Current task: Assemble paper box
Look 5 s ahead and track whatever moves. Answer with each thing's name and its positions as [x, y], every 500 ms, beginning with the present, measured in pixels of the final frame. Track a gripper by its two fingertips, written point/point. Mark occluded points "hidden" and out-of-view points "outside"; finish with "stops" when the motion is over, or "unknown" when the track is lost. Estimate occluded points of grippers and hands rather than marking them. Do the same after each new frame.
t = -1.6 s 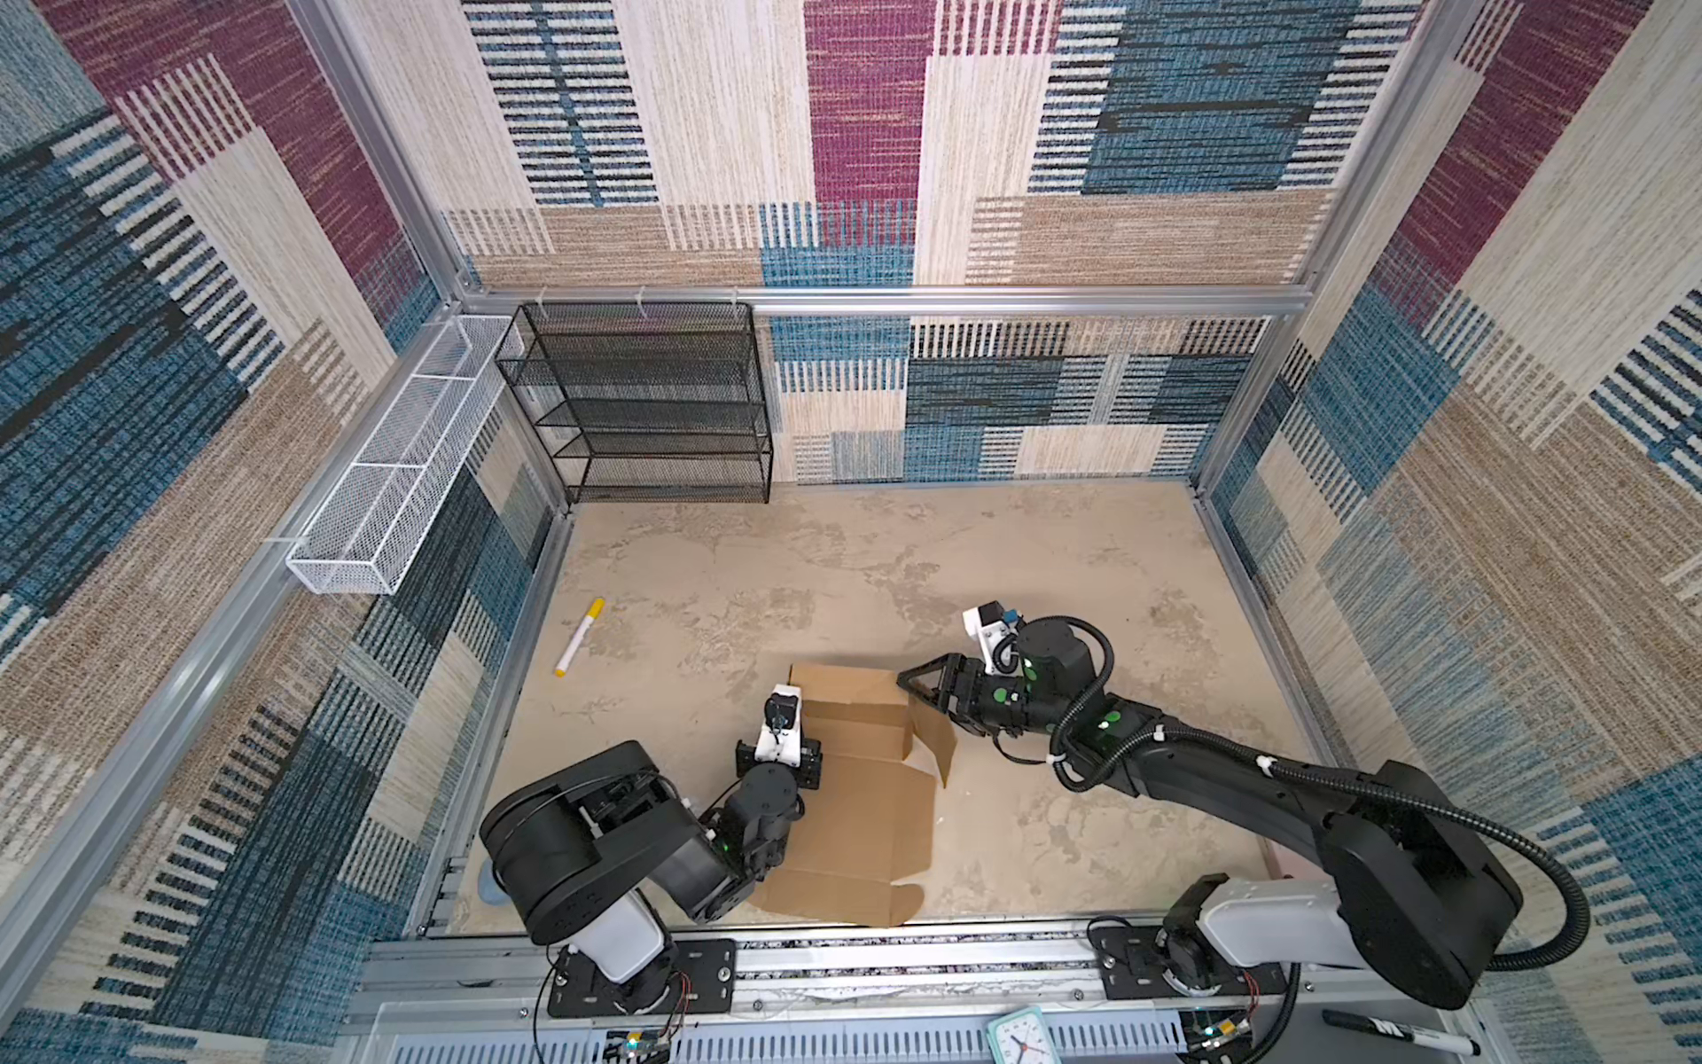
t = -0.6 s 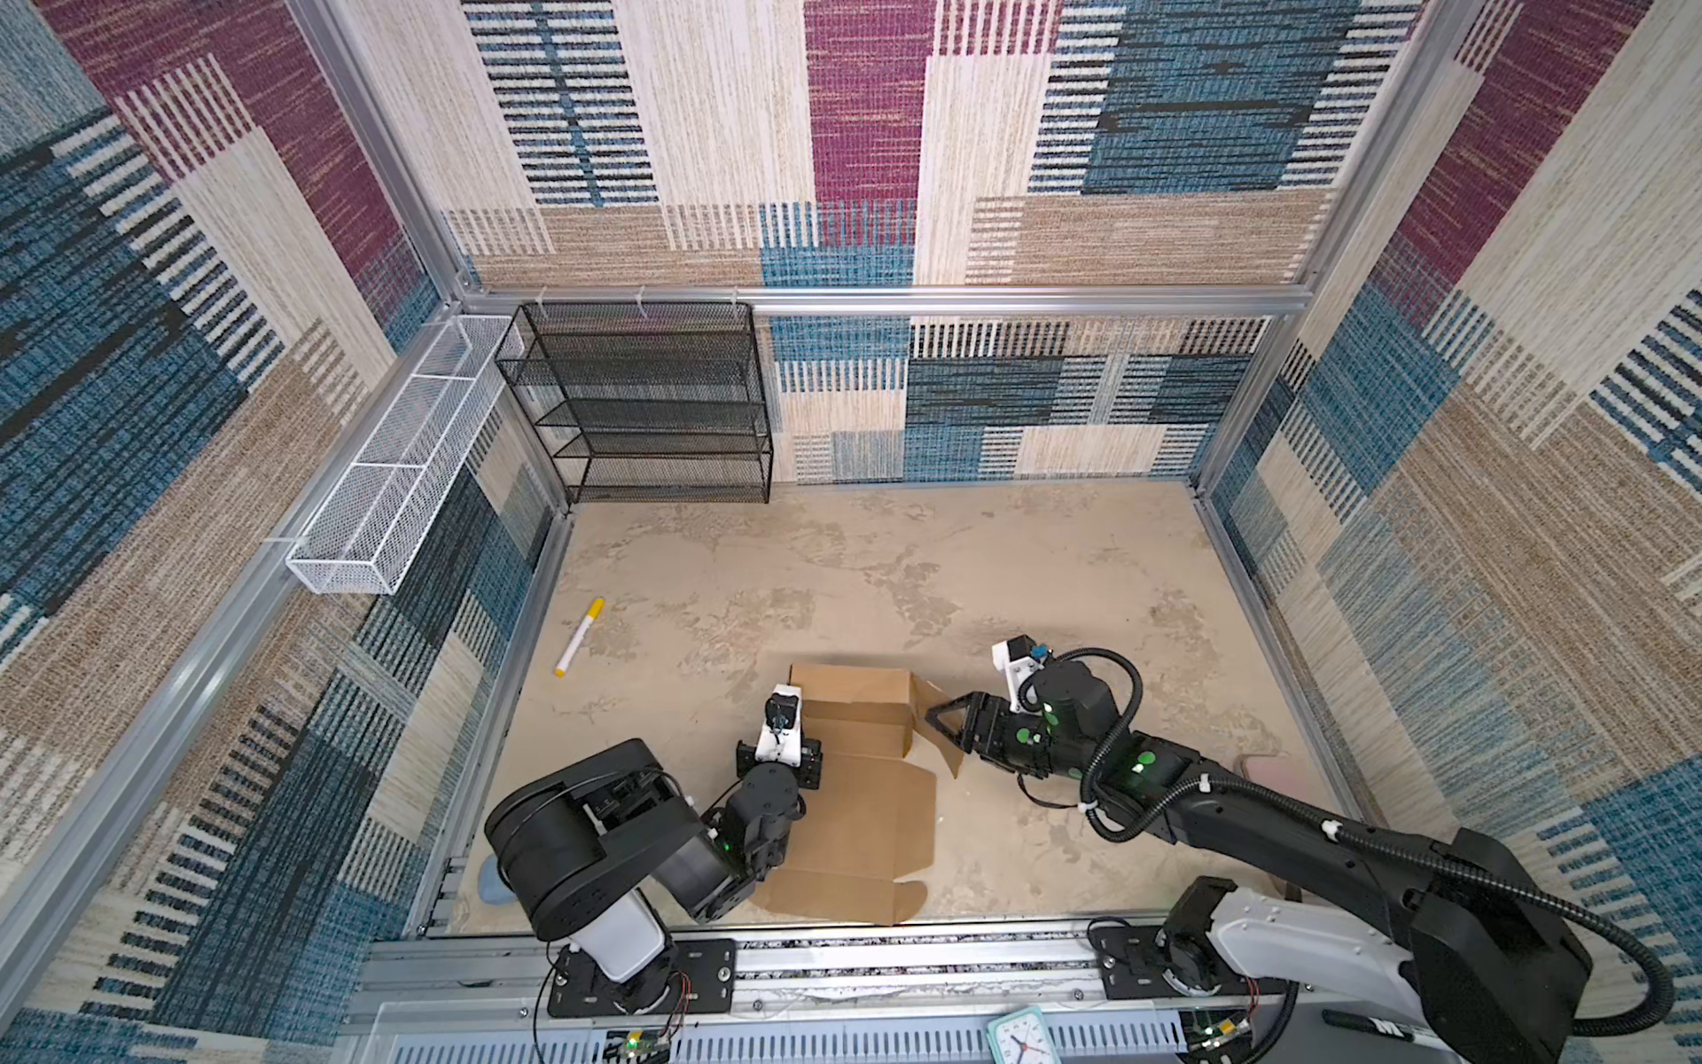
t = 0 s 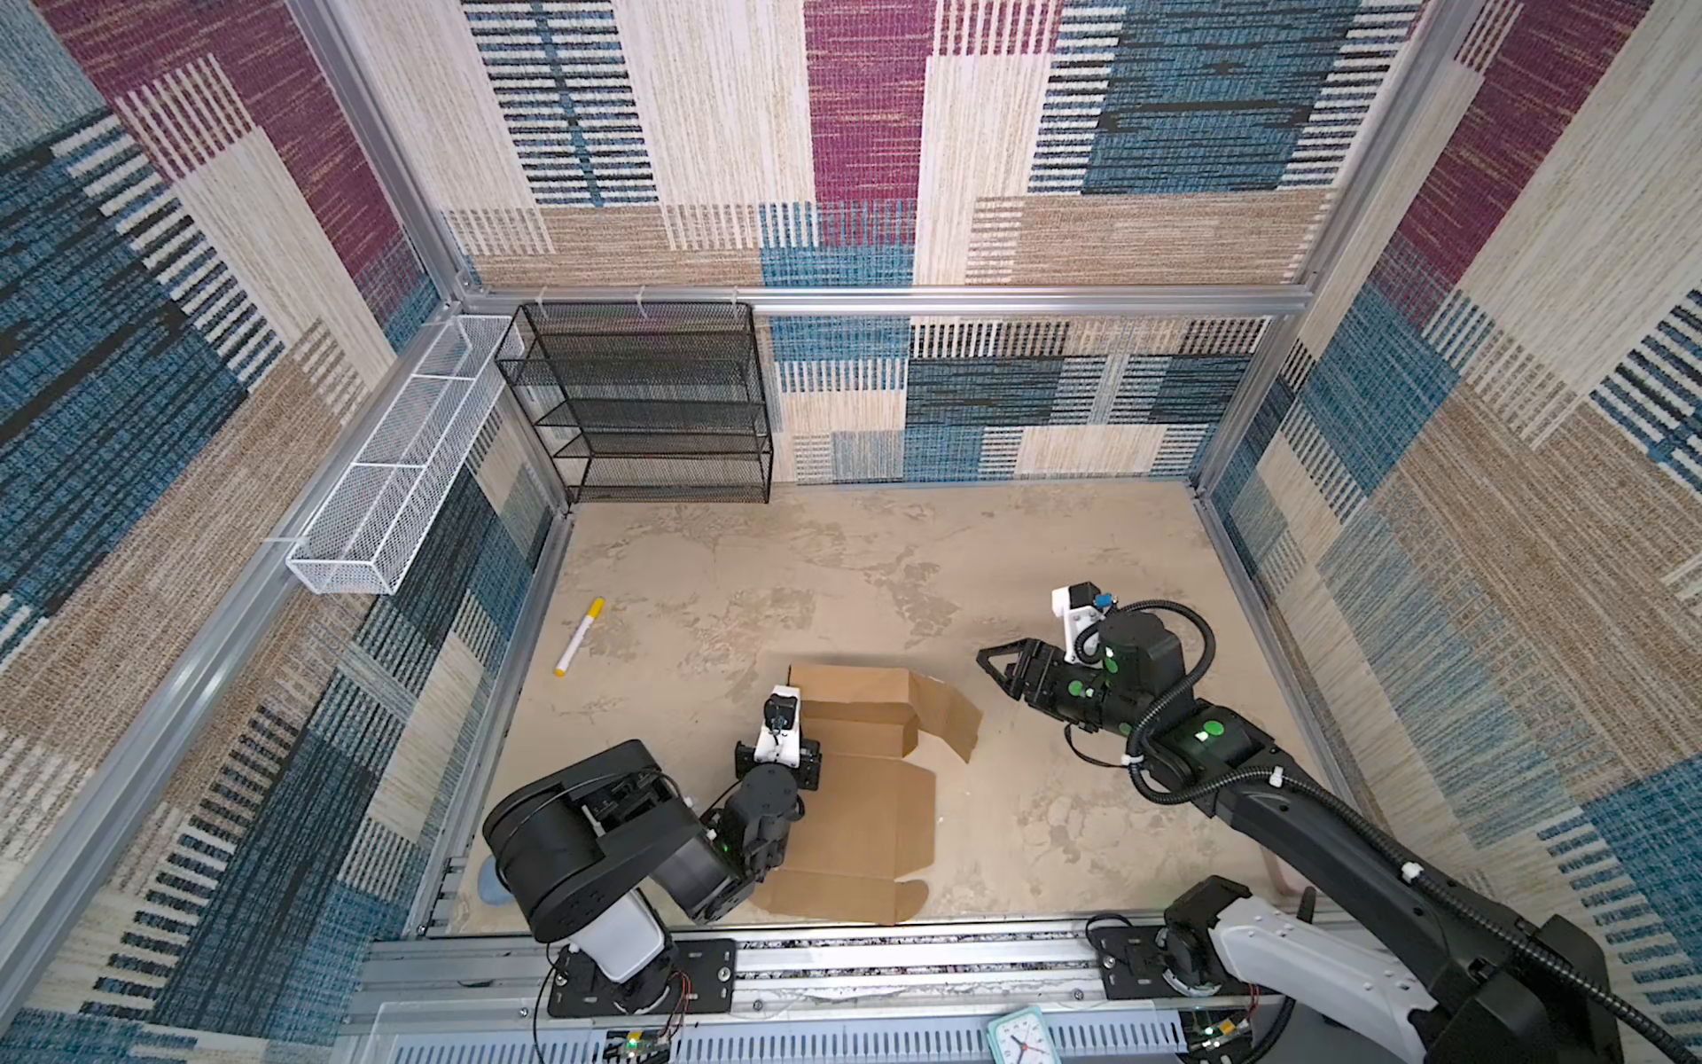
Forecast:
robot's right gripper: [979, 656]/[1004, 670] [968, 706]/[992, 720] [953, 728]/[976, 740] [941, 711]/[965, 721] [928, 732]/[952, 741] [917, 732]/[943, 739] [918, 764]/[945, 768] [919, 783]/[946, 785] [903, 765]/[930, 766] [898, 754]/[926, 754] [908, 747]/[936, 744]

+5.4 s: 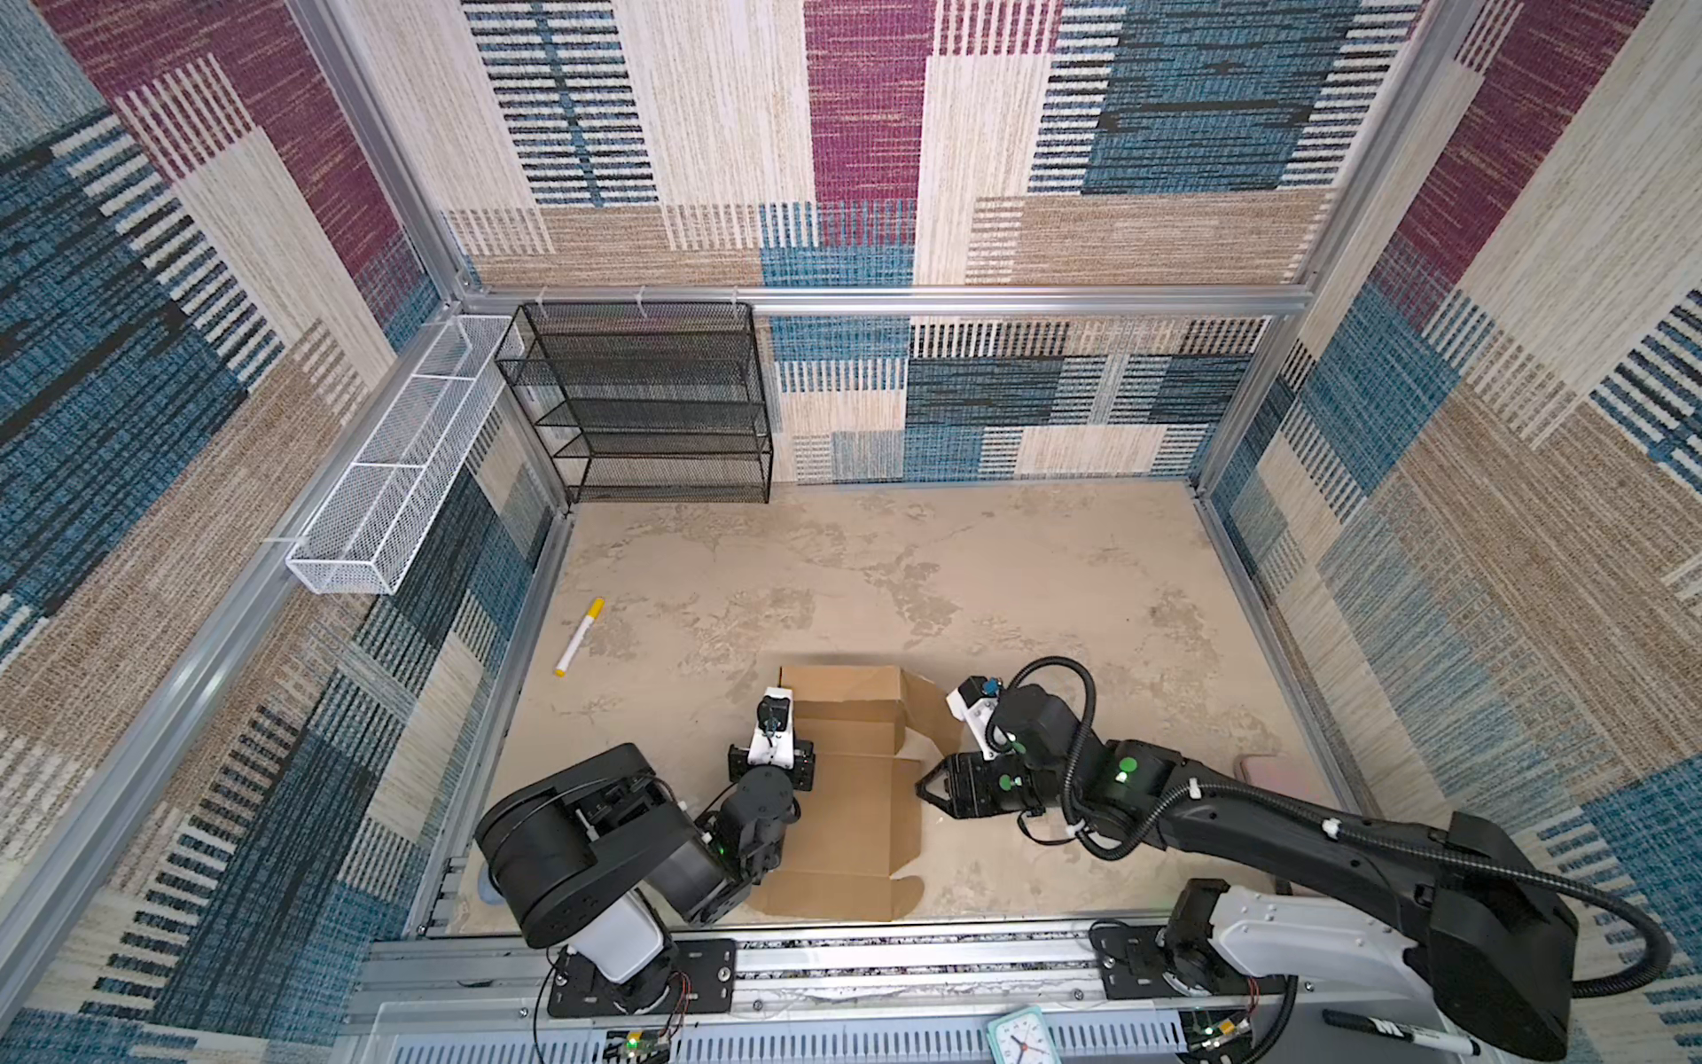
robot's left gripper: [783, 705]/[786, 705] [782, 704]/[785, 705] [780, 704]/[784, 705] [769, 690]/[773, 690] [762, 677]/[765, 678] stops
robot's right gripper: [918, 789]/[944, 786] [909, 816]/[921, 815] [920, 823]/[933, 824] [931, 801]/[948, 796] [935, 810]/[948, 797] [928, 815]/[935, 806] [923, 823]/[924, 819] [926, 823]/[926, 820] [932, 830]/[932, 829] [914, 838]/[914, 837] [916, 828]/[915, 826]

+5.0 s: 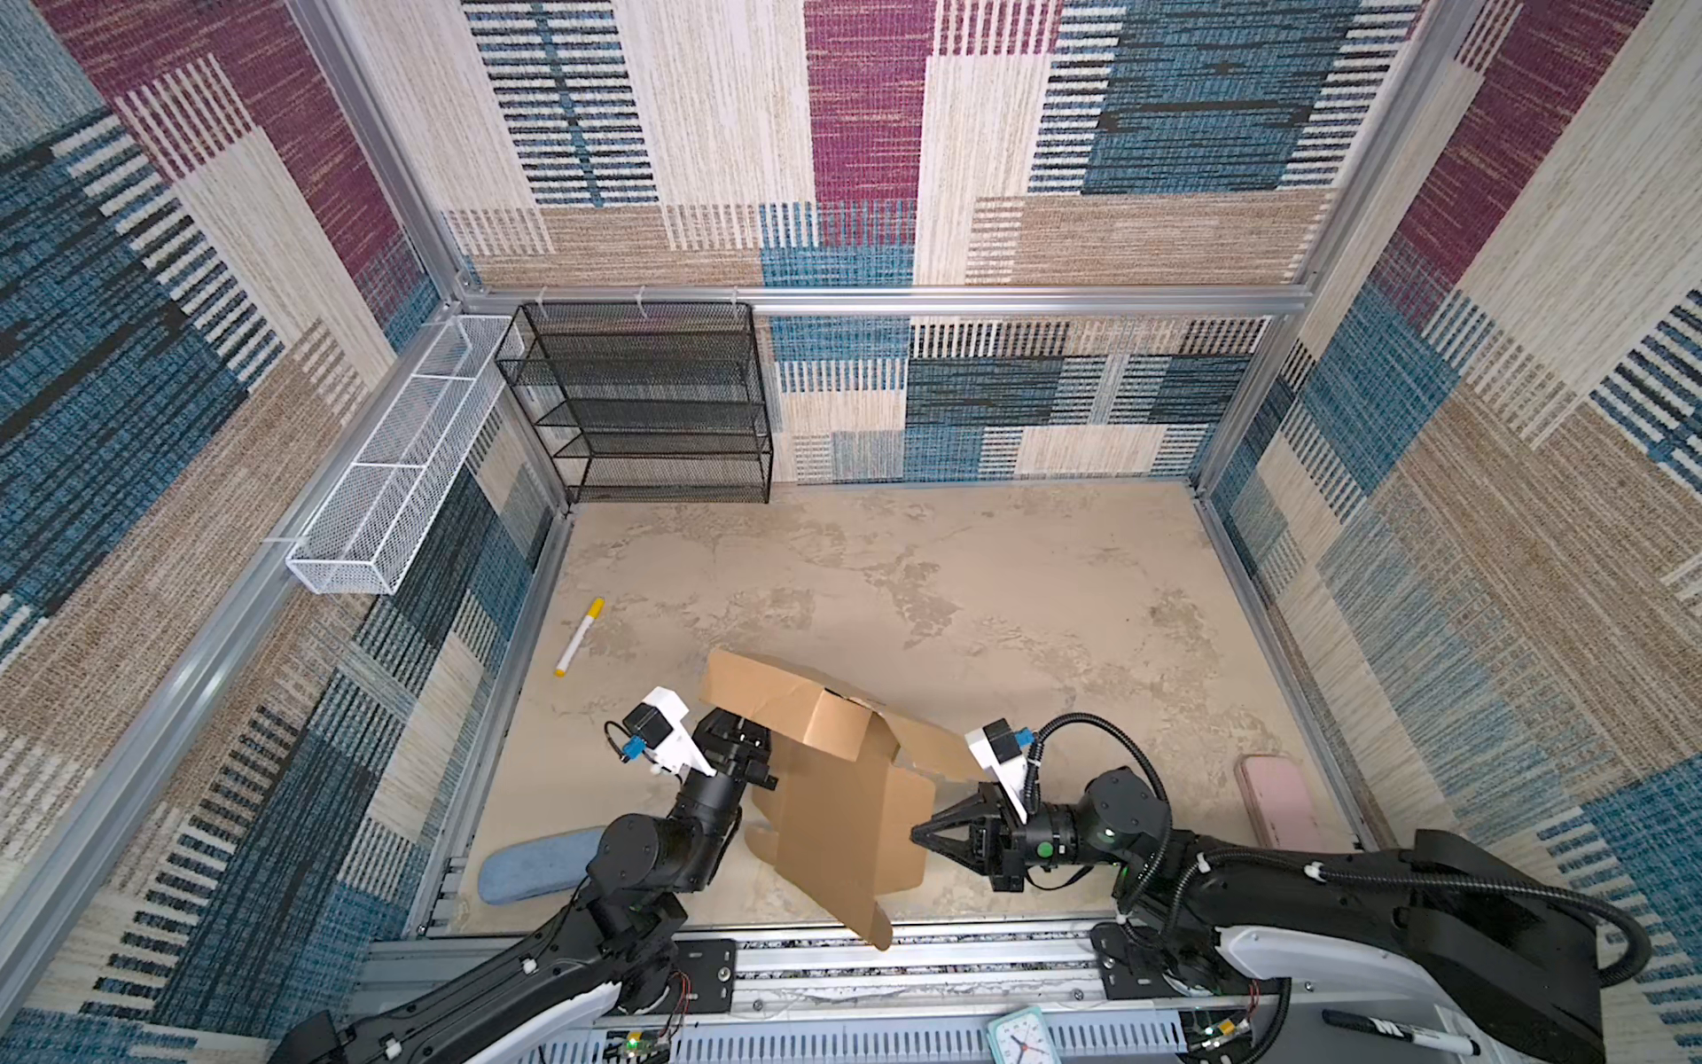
robot's left gripper: [765, 677]/[767, 678] [788, 690]/[791, 691] [779, 700]/[782, 701] [789, 708]/[792, 708] stops
robot's right gripper: [914, 830]/[914, 829] [961, 782]/[974, 770] [985, 783]/[1008, 780] [993, 742]/[1023, 748] [990, 673]/[1016, 685] [963, 690]/[988, 701] [948, 728]/[969, 734] [921, 748]/[944, 746] [914, 741]/[938, 734] [899, 722]/[924, 710] [897, 705]/[918, 695]

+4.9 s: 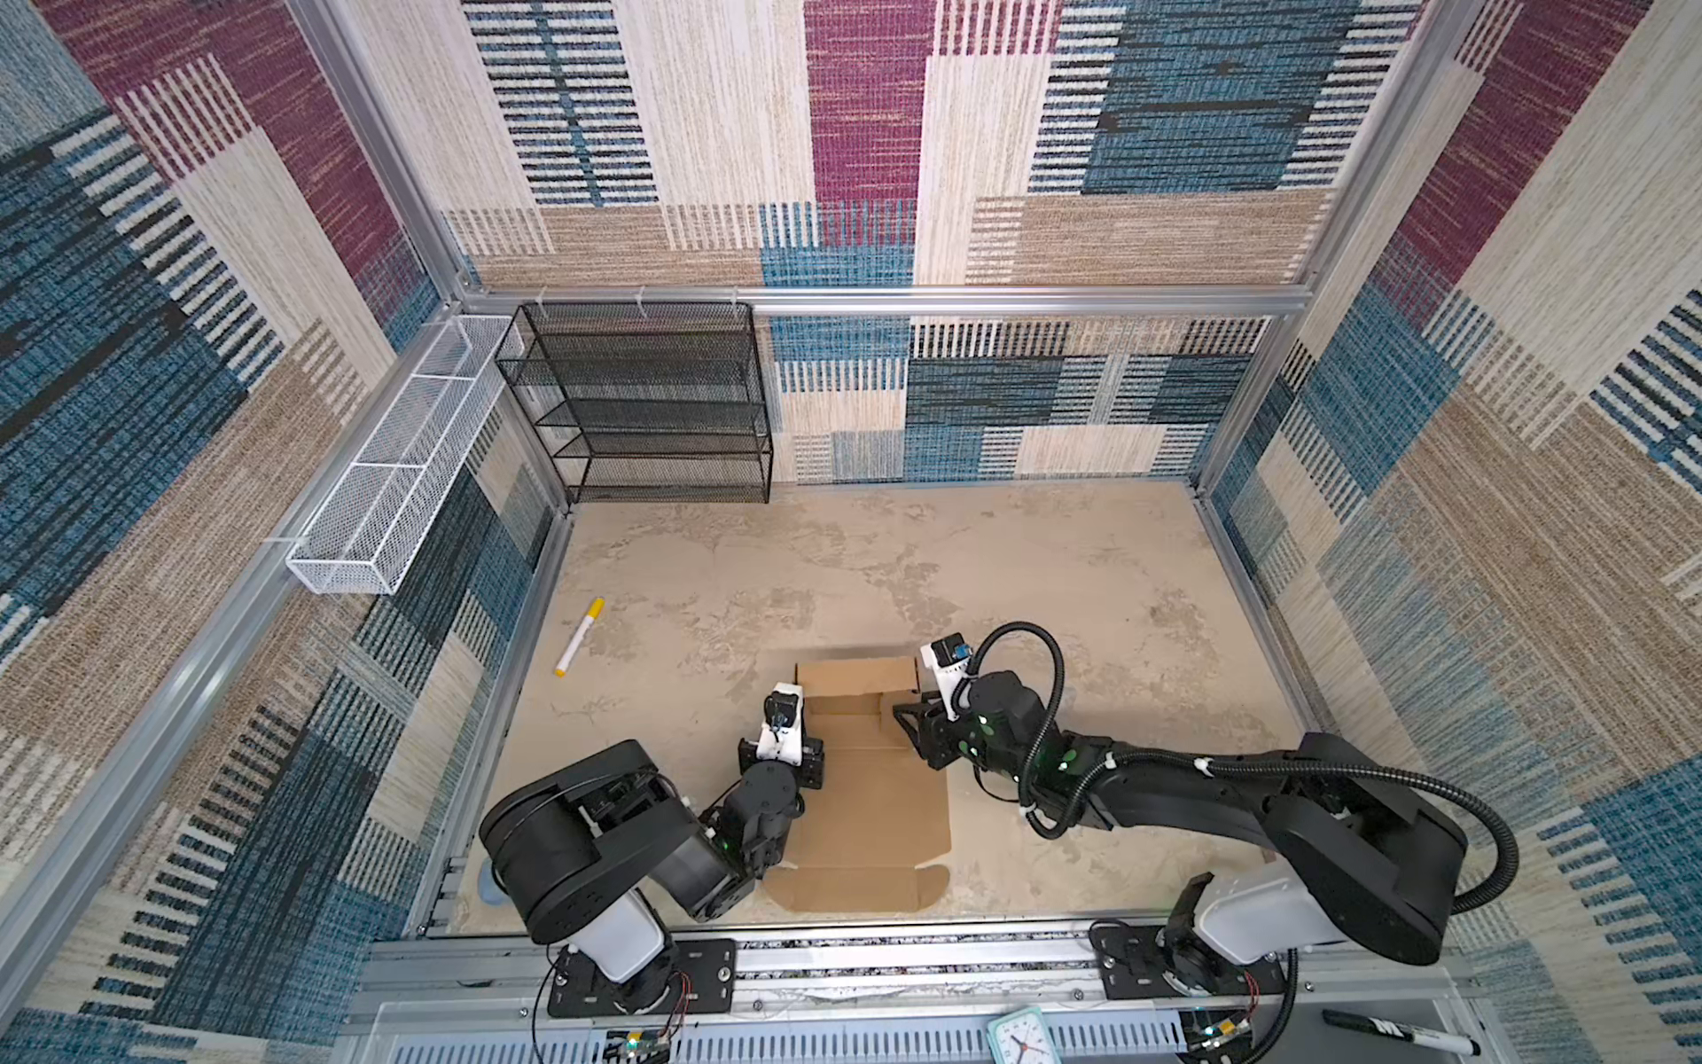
brown cardboard box: [862, 787] [864, 785] [864, 784] [864, 783] [866, 783] [867, 785] [869, 787] [868, 785] [867, 779] [883, 757] [896, 741]
robot's left gripper: [799, 702]/[802, 703] [797, 703]/[801, 704] [795, 703]/[799, 703] [795, 701]/[799, 702] [799, 701]/[802, 701] [799, 701]/[803, 702] [801, 700]/[804, 700] [801, 696]/[805, 697] [804, 688]/[808, 689] [826, 659]/[830, 660] [836, 653]/[839, 653]
robot's right gripper: [897, 708]/[919, 697] [899, 698]/[914, 694] [902, 699]/[909, 697] [906, 697]/[909, 697] [915, 703]/[917, 703] [913, 701]/[916, 701] [916, 711]/[939, 712] [912, 712]/[941, 713] [953, 729]/[985, 729] [982, 712]/[1019, 713] [995, 685]/[1035, 684]

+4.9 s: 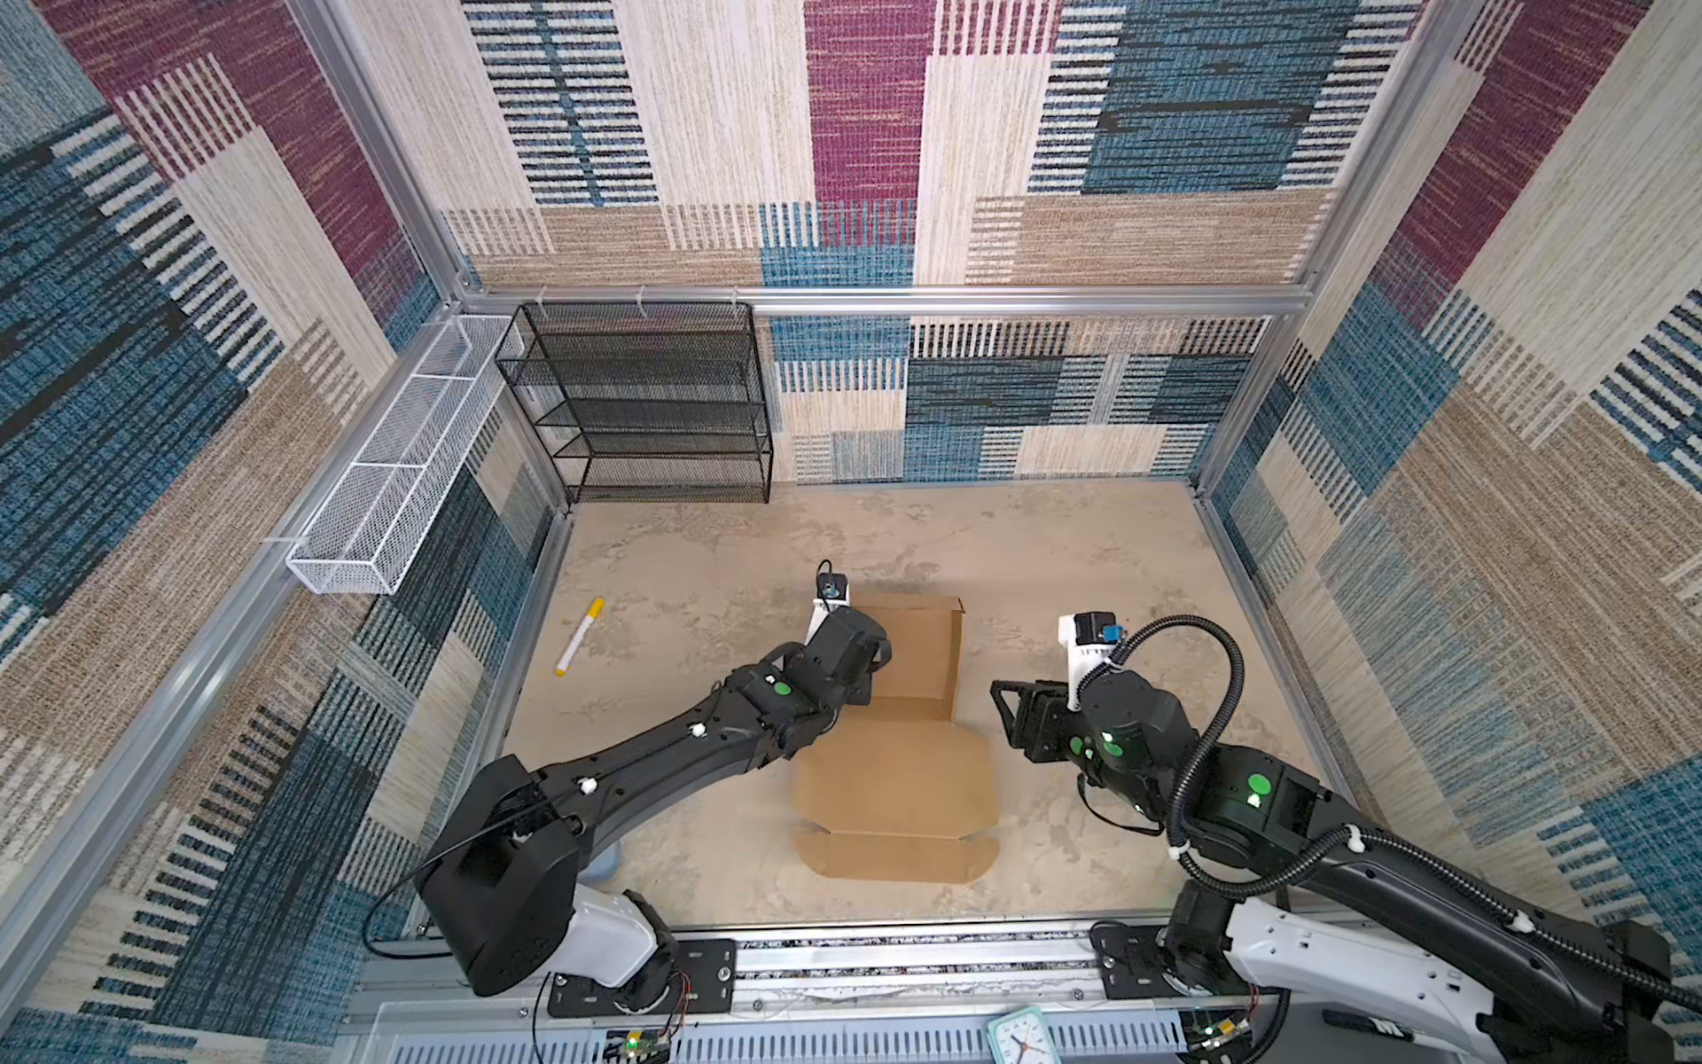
brown cardboard box: [896, 739] [896, 753] [897, 748] [907, 750] [911, 726] [910, 716] [910, 716] [910, 716] [911, 713] [918, 703] [924, 693]
robot's left gripper: [837, 650]/[840, 650] [843, 691]/[846, 691] [849, 714]/[852, 714] [851, 709]/[860, 709] [838, 683]/[863, 683] [783, 663]/[810, 657] [749, 763]/[774, 748] [790, 770]/[815, 754] [805, 739]/[830, 724] [821, 689]/[845, 674] [861, 641]/[883, 629]
robot's right gripper: [994, 686]/[1034, 686] [981, 692]/[1021, 688] [976, 695]/[1015, 691] [978, 699]/[1017, 694] [978, 698]/[1017, 693] [990, 688]/[1028, 682] [976, 687]/[1014, 680] [989, 667]/[1025, 665] [995, 667]/[1029, 673] [978, 654]/[1010, 661] [983, 715]/[1010, 726]

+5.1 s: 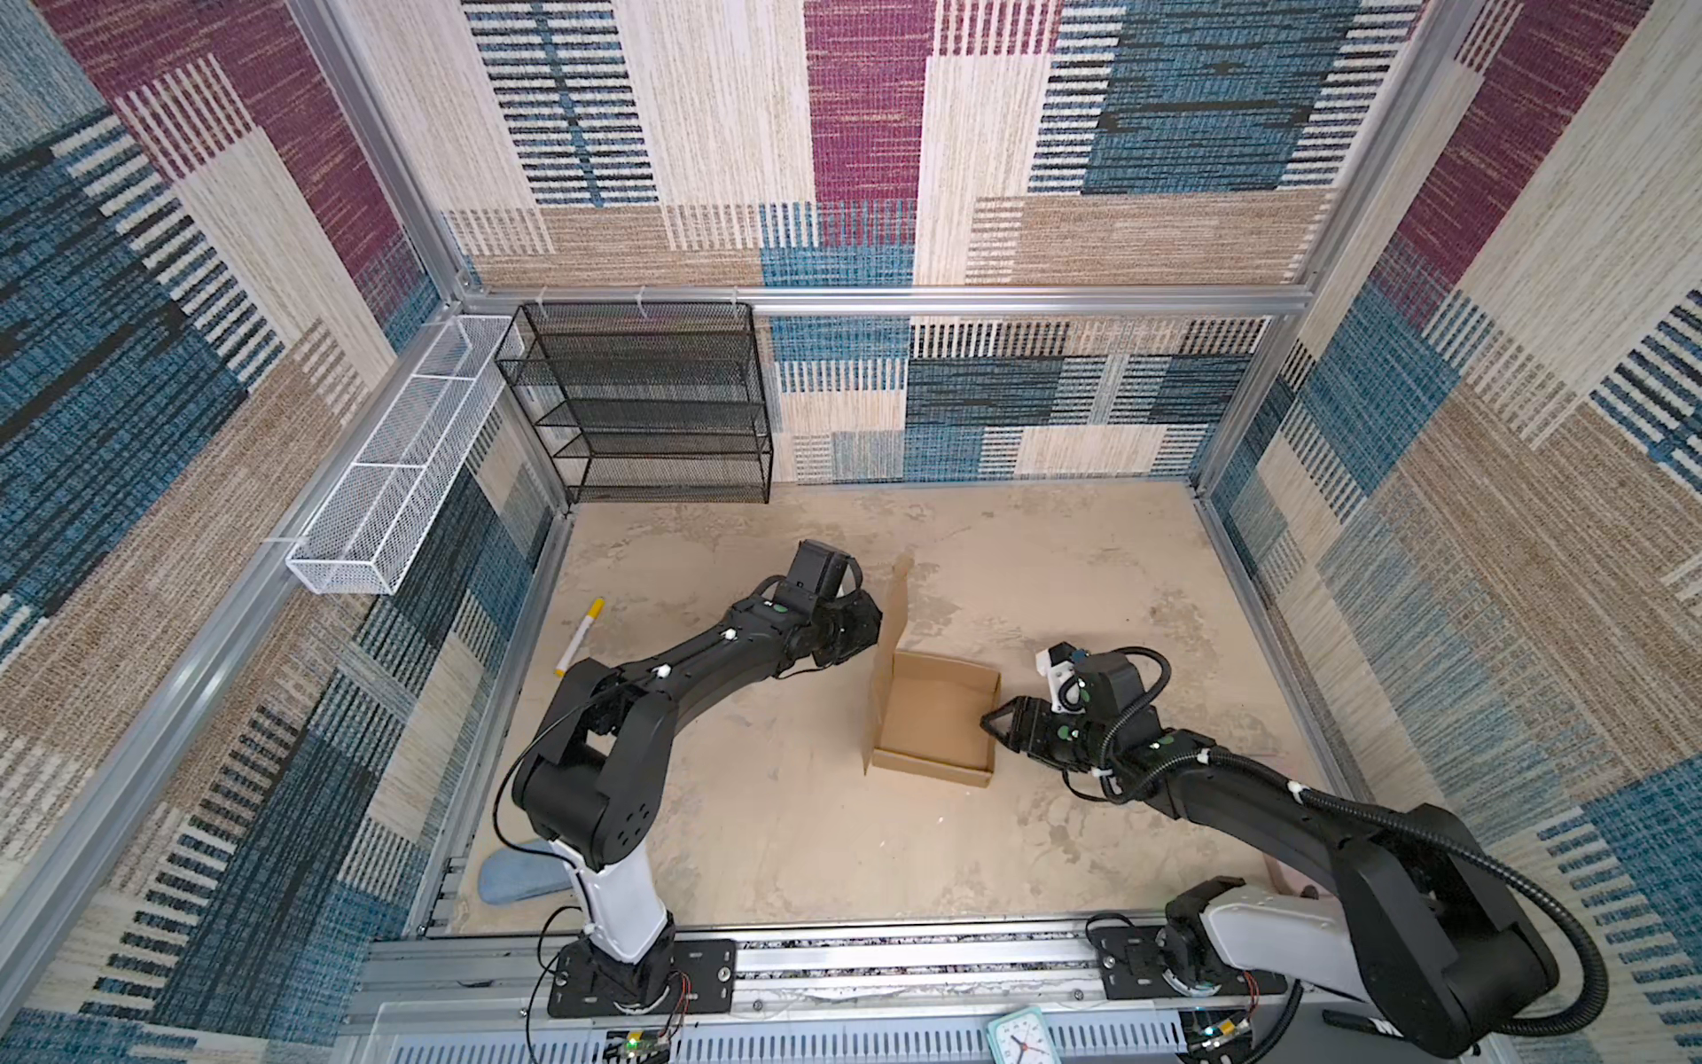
brown cardboard box: [925, 692] [901, 680] [891, 671] stops
robot's left gripper: [869, 637]/[891, 624] [904, 603]/[925, 590] [921, 556]/[945, 546] [840, 516]/[867, 509] [757, 592]/[791, 594] [751, 640]/[792, 657] [786, 648]/[822, 673] [795, 642]/[827, 671] [780, 635]/[814, 667] [791, 635]/[821, 664] [805, 642]/[818, 656]
robot's right gripper: [982, 721]/[1008, 733] [931, 754]/[956, 763] [867, 757]/[893, 761] [931, 677]/[962, 679] [981, 632]/[1018, 627] [975, 626]/[1004, 618] [967, 623]/[995, 610] [961, 614]/[987, 601] [963, 616]/[989, 602] [959, 604]/[984, 589] [953, 610]/[975, 595]

